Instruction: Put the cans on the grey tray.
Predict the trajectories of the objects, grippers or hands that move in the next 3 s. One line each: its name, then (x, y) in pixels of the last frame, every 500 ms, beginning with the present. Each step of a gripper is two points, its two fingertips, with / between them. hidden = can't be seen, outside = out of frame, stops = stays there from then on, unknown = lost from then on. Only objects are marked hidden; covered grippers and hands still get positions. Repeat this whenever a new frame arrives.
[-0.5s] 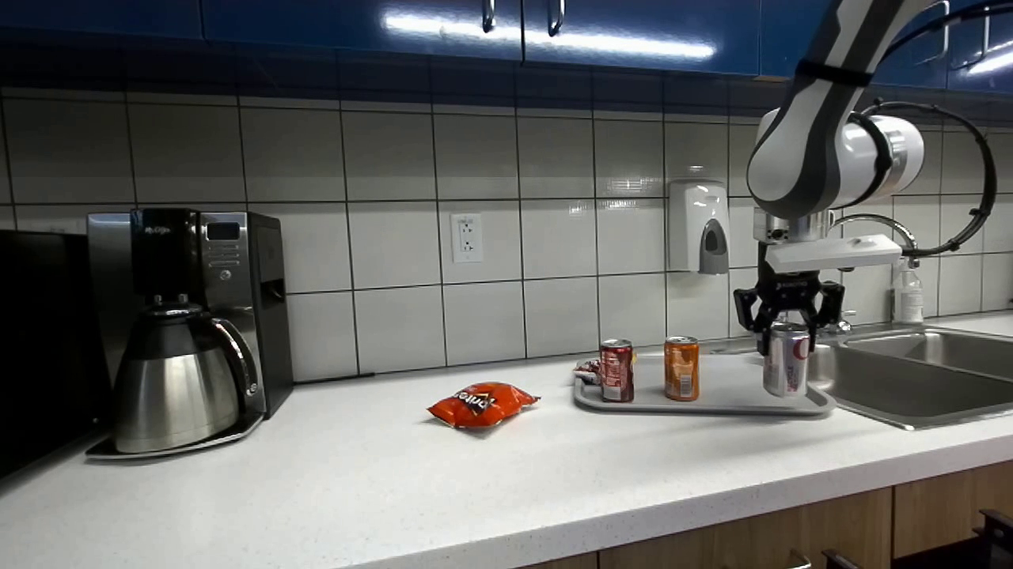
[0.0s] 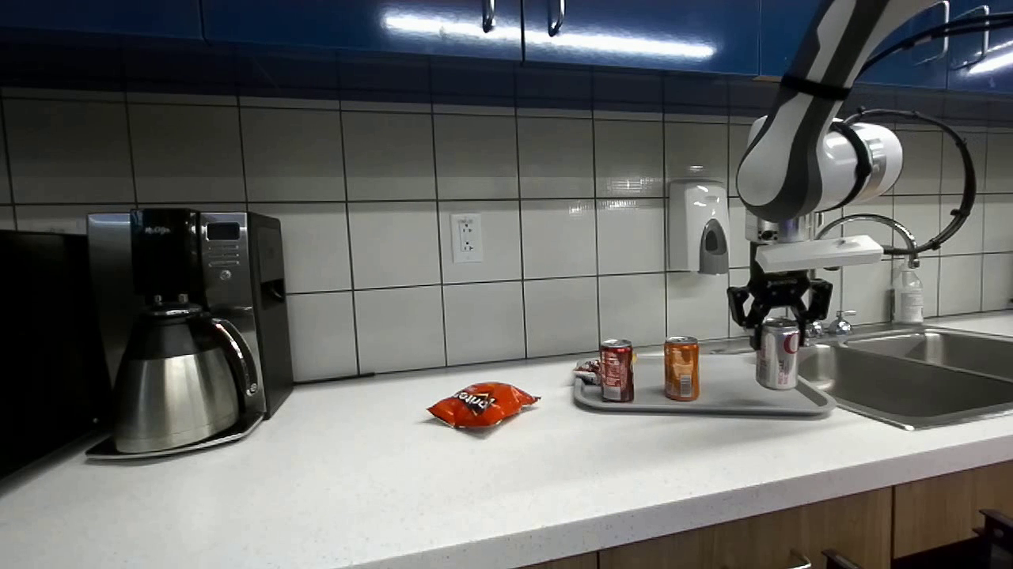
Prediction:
gripper: (795, 344)/(758, 348) (790, 351)/(754, 355) (792, 353)/(753, 358) (799, 344)/(746, 350) (789, 338)/(737, 344) (777, 316)/(726, 324) (769, 308)/(717, 316)

